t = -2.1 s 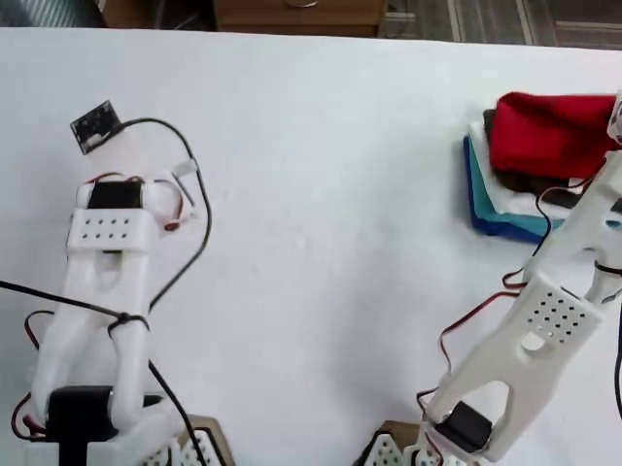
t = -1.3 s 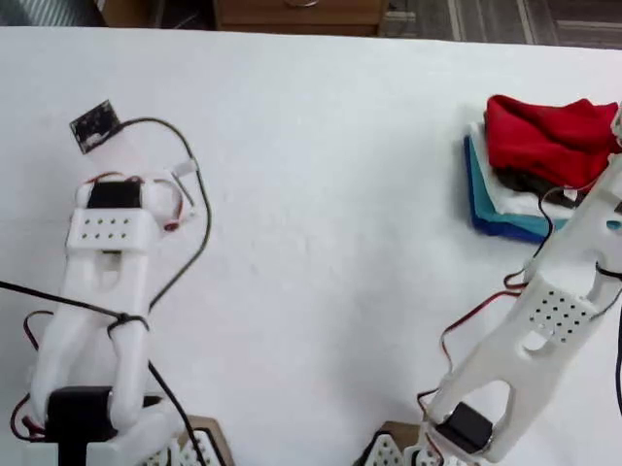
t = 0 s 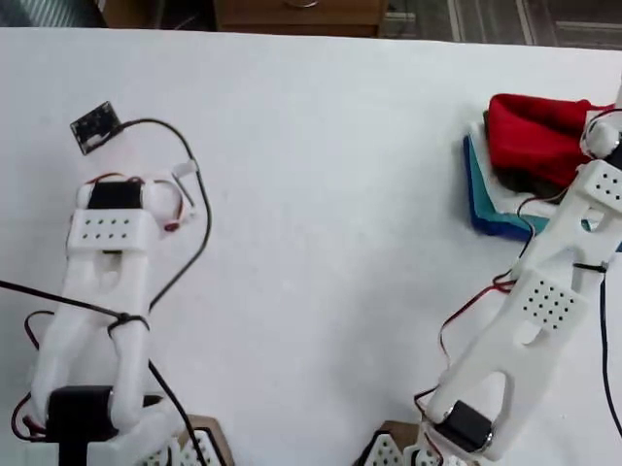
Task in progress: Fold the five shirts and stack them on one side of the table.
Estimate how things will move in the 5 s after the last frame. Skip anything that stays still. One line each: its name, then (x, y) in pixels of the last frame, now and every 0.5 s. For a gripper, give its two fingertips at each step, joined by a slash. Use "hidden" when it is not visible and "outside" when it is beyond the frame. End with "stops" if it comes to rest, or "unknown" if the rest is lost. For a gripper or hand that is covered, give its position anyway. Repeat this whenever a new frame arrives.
left gripper: (146, 211)/(155, 206) (147, 214)/(156, 209) (147, 214)/(156, 209) (144, 214)/(154, 209) (131, 215)/(140, 209) (122, 216)/(132, 210) (117, 217)/(127, 212) (109, 220)/(119, 215) stops
right gripper: (605, 152)/(593, 141) (593, 145)/(581, 134) (589, 143)/(577, 133) (597, 148)/(585, 137) (590, 150)/(579, 141) (586, 152)/(576, 144) (579, 158)/(569, 153) (577, 167)/(567, 163) (602, 169)/(592, 162) (612, 175)/(604, 166) (619, 179)/(611, 171)

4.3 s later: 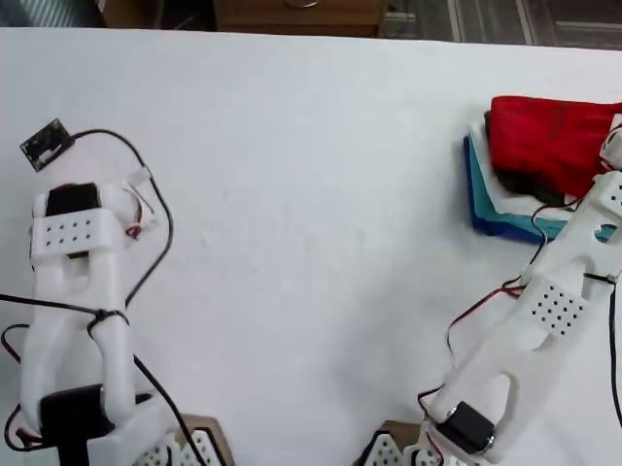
left gripper: (109, 220)/(119, 215) (109, 220)/(119, 215) (111, 224)/(120, 218) (113, 229)/(123, 223) (127, 219)/(137, 215) (147, 268)/(157, 267) (159, 330)/(170, 330) (160, 339)/(171, 339) stops
right gripper: (616, 170)/(607, 161) (616, 177)/(608, 169) (602, 179)/(593, 171) (596, 169)/(585, 160) (580, 143)/(568, 136) (526, 167)/(512, 165) (464, 257)/(450, 259) (428, 341)/(417, 343) (418, 346)/(407, 349) (412, 347)/(402, 350) (411, 347)/(400, 350)

